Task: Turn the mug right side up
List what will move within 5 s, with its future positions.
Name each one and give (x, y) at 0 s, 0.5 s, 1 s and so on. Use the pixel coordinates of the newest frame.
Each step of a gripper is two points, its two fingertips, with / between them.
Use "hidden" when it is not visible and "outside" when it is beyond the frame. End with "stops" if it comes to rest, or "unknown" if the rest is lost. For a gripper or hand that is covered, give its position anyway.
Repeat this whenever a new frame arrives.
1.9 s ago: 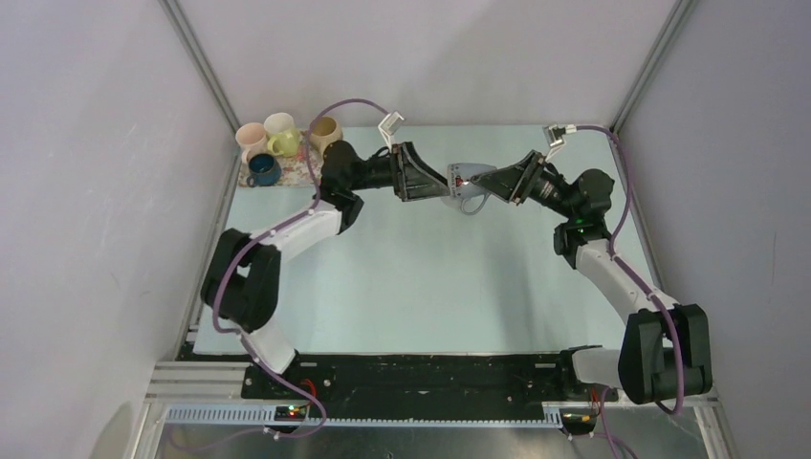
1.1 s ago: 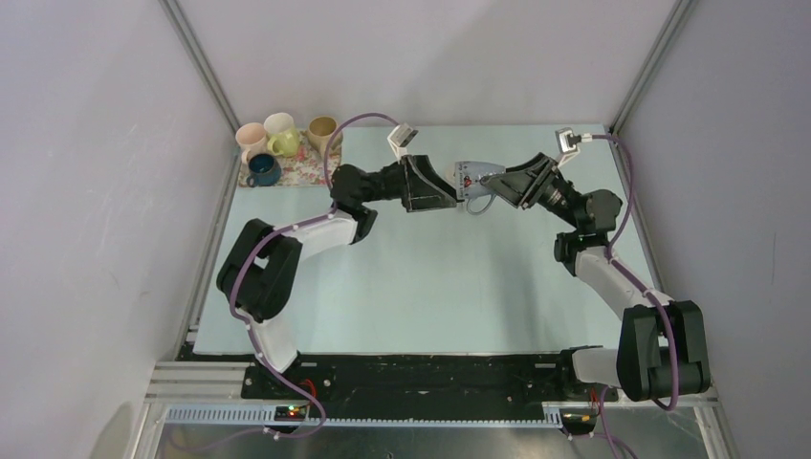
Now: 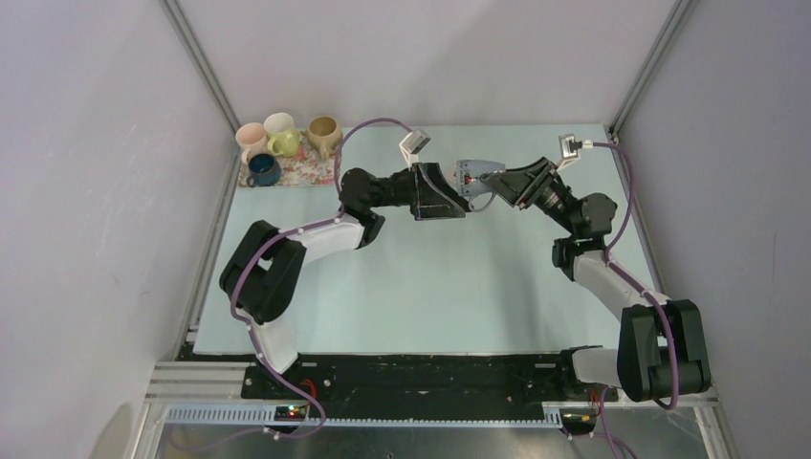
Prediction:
blue-grey printed mug: (478, 180) (476, 180) (473, 180) (470, 179) (466, 182) (459, 182) (385, 157) (333, 156) (299, 174) (292, 176) (289, 176)
robot's left gripper: (474, 207)/(466, 212) (474, 211)/(466, 215) (475, 212)/(467, 216) (457, 188)/(450, 193) (464, 201)/(459, 206) (461, 204)/(461, 204) (387, 162)/(388, 163) (320, 184)/(322, 184) (296, 191)/(298, 191) (291, 192)/(293, 191) (287, 191)/(289, 191)

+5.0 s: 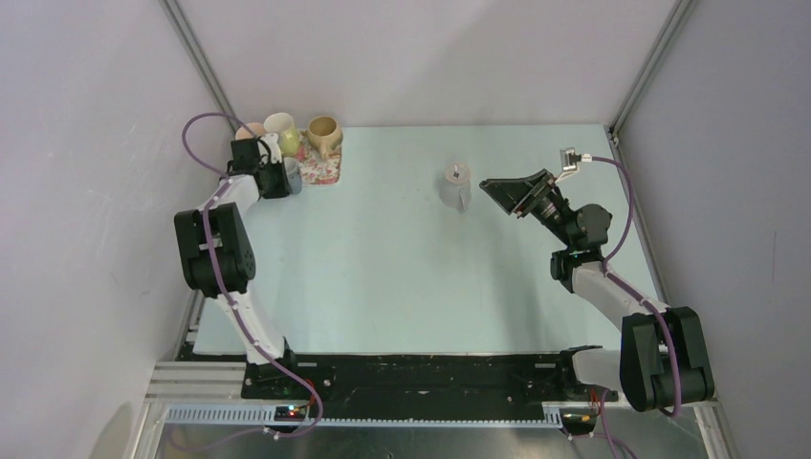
blue-grey printed mug: (289, 176) (288, 176) (288, 176) (288, 176) (288, 176) (288, 176) (287, 179) (286, 188) (300, 207) (322, 214) (324, 216)
robot's left gripper: (288, 191)/(290, 191) (276, 192)/(294, 190) (273, 192)/(294, 190) (272, 192)/(293, 190) (273, 192)/(293, 190) (275, 192)/(294, 189) (271, 189)/(294, 185) (263, 186)/(293, 182) (266, 182)/(300, 183) (288, 206)/(317, 220) (296, 212)/(320, 233)

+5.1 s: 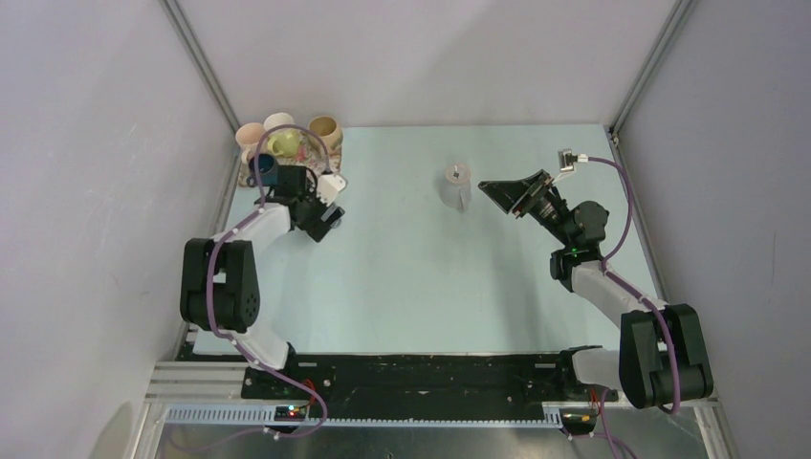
blue-grey printed mug: (324, 217) (322, 217) (319, 218) (321, 218) (322, 218) (319, 218) (317, 218) (316, 219) (314, 220) (312, 198) (309, 166)
robot's left gripper: (298, 209)/(323, 230) (282, 192)/(310, 211) (296, 192)/(321, 216) (317, 201)/(336, 228) (317, 196)/(336, 224) (321, 189)/(335, 220) (321, 199)/(332, 229) (319, 198)/(331, 227) (321, 205)/(329, 227) (321, 202)/(332, 224) (308, 150)/(328, 165)

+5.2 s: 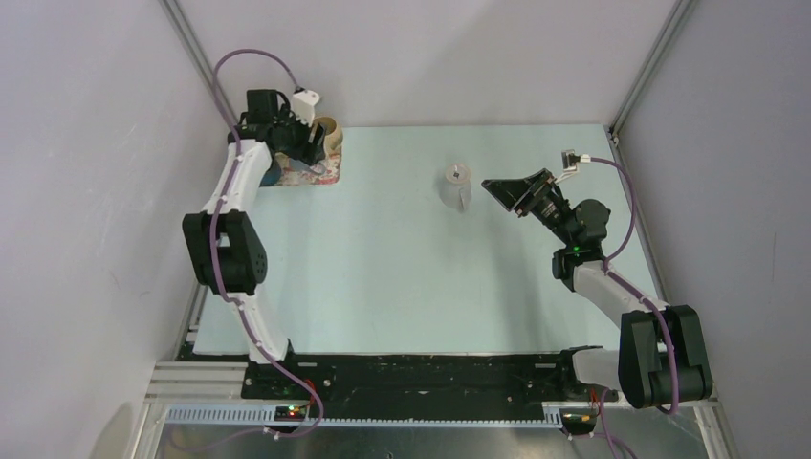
blue-grey printed mug: (308, 155) (307, 154) (301, 161) (298, 168) (298, 171) (297, 171) (297, 170) (297, 171) (298, 171) (303, 164) (314, 164)
robot's left gripper: (302, 143)/(324, 155) (300, 143)/(321, 147) (292, 151)/(312, 149) (287, 157)/(306, 153) (291, 164)/(310, 160) (290, 162)/(309, 159) (290, 162)/(308, 158) (287, 163)/(308, 158) (285, 168)/(307, 164) (273, 155)/(298, 150) (274, 157)/(303, 156)

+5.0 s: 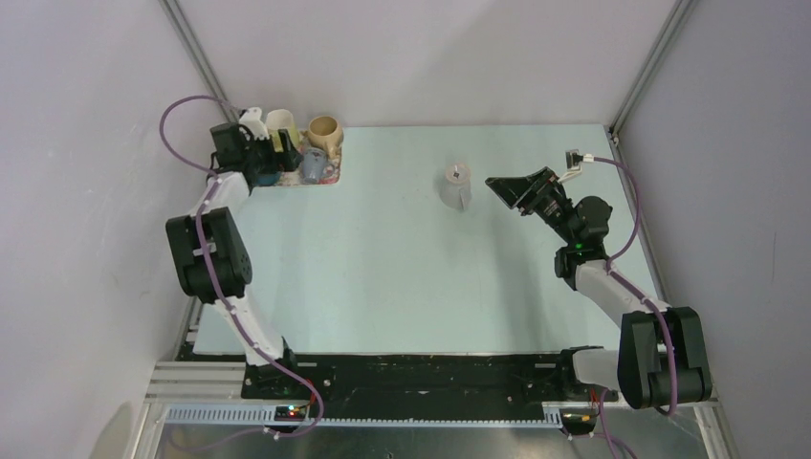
blue-grey printed mug: (314, 164) (314, 165) (312, 166) (312, 165) (311, 164) (367, 178) (407, 211) (408, 216) (406, 215) (400, 211) (396, 214)
robot's left gripper: (275, 157)/(303, 156) (296, 157)/(323, 156) (303, 168)/(331, 166) (306, 172)/(326, 169) (306, 169)/(326, 167) (359, 173)/(374, 181) (401, 212)/(412, 230) (400, 216)/(412, 236) (399, 215)/(411, 235) (376, 198)/(395, 224) (309, 192)/(336, 208)
robot's right gripper: (489, 178)/(497, 181) (489, 178)/(498, 181) (488, 175)/(498, 179) (491, 175)/(500, 180) (493, 171)/(502, 173) (449, 179)/(457, 171) (422, 217)/(431, 208) (420, 227)/(426, 218) (413, 239)/(415, 235) (413, 230)/(414, 229) (410, 226)/(411, 225)

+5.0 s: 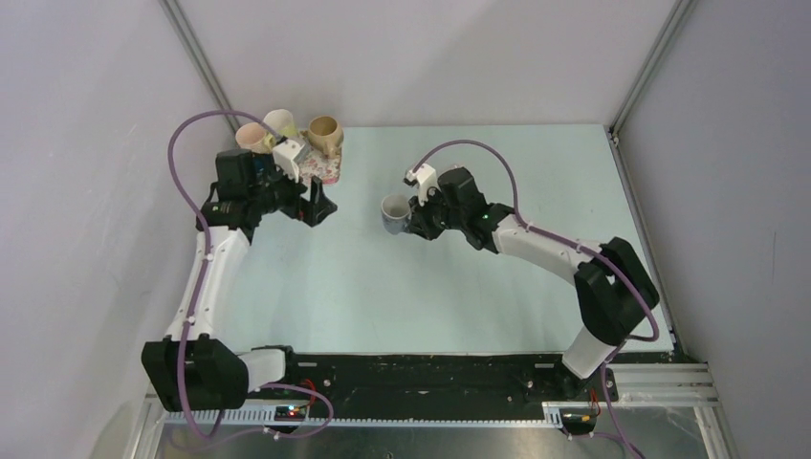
blue-grey printed mug: (395, 214) (407, 209) (409, 212) (411, 215) (411, 216) (411, 216) (411, 216) (411, 215) (416, 214) (410, 206) (329, 169)
robot's left gripper: (309, 189)/(337, 206) (315, 200)/(341, 219) (318, 203)/(344, 223) (321, 203)/(346, 224) (329, 205)/(353, 228) (368, 204)/(392, 226) (399, 213)/(425, 228) (402, 218)/(426, 229) (403, 220)/(420, 228) (410, 222)/(411, 222) (329, 185)/(329, 185)
robot's right gripper: (409, 226)/(410, 225) (417, 222)/(419, 221) (418, 226)/(420, 225) (405, 232)/(418, 224) (396, 252)/(408, 242) (448, 203)/(461, 193) (486, 213)/(505, 205) (492, 211)/(511, 205) stops

